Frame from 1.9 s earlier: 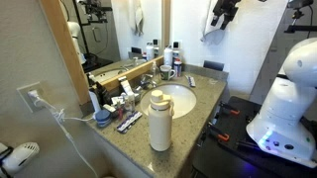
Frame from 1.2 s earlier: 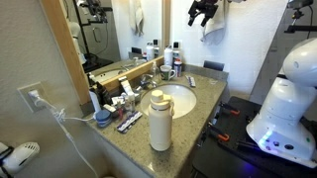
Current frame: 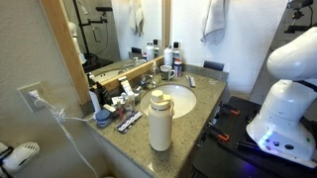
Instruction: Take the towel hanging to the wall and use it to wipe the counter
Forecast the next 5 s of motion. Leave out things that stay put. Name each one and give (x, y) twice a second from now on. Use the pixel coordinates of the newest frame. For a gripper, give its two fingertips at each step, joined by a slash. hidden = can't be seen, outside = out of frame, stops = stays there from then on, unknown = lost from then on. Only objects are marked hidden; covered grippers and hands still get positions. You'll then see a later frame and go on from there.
white hand towel: (214, 20) (212, 19) (211, 16) (210, 13) (205, 12) (178, 24) (151, 36) (133, 46) (138, 50) (144, 50) (147, 52)
gripper: outside outside outside outside outside outside (149, 2)/(147, 2) (124, 19)/(122, 19) (126, 25)/(124, 24) (130, 22)/(129, 21) (129, 25)/(128, 24)

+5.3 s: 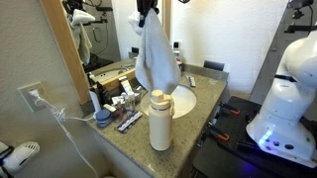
white hand towel: (156, 53) (186, 72) (190, 83) (192, 93) (194, 104) (194, 105) (194, 105) (194, 106) stops
gripper: (142, 28)/(141, 27) (177, 49)/(176, 49) (198, 72)/(196, 72) (190, 74)/(188, 75) (188, 91)/(186, 92) (194, 96)/(192, 97) (191, 91)/(189, 92) (191, 91)/(189, 92) (198, 94)/(196, 95) (205, 101)/(203, 101) (209, 105)/(207, 105)

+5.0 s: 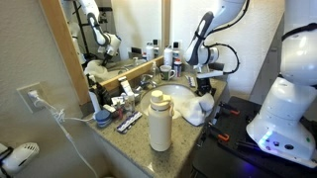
white hand towel: (195, 108) (193, 112) (191, 118) (193, 118) (200, 116) (201, 115) (201, 115) (198, 116) (193, 118) (188, 121) (189, 116)
gripper: (209, 105)/(207, 105) (206, 109)/(205, 110) (206, 116)/(205, 116) (208, 115)/(206, 116) (215, 113)/(214, 113) (216, 110)/(215, 110) (216, 109)/(214, 110) (214, 111)/(212, 112) (188, 112)/(186, 113) (189, 112)/(187, 112) (198, 107)/(196, 107)

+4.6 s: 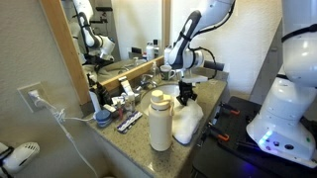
white hand towel: (187, 121) (190, 115) (192, 109) (191, 113) (190, 116) (190, 117) (192, 115) (191, 114) (189, 108) (186, 88) (190, 63)
gripper: (190, 111)/(188, 112) (200, 106)/(199, 106) (203, 100)/(201, 100) (205, 107)/(204, 107) (204, 114)/(202, 114) (204, 115)/(202, 115) (208, 110)/(206, 110) (206, 106)/(204, 106) (195, 93)/(194, 93) (187, 66)/(185, 66) (194, 39)/(192, 39)

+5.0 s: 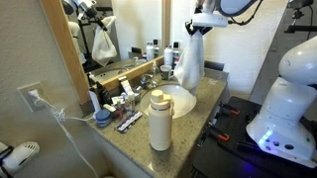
white hand towel: (190, 63) (197, 42) (200, 35) (203, 29) (205, 24) (208, 19) (211, 14) (212, 11) (209, 12) (206, 13) (206, 13)
gripper: (194, 39)/(192, 39) (204, 15)/(202, 15) (205, 1)/(203, 1) (207, 1)/(205, 0) outside outside outside outside outside outside outside

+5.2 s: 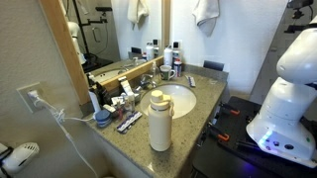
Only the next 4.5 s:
white hand towel: (206, 12) (206, 13) (206, 14) (206, 15) (206, 15) (208, 17) (210, 18) stops

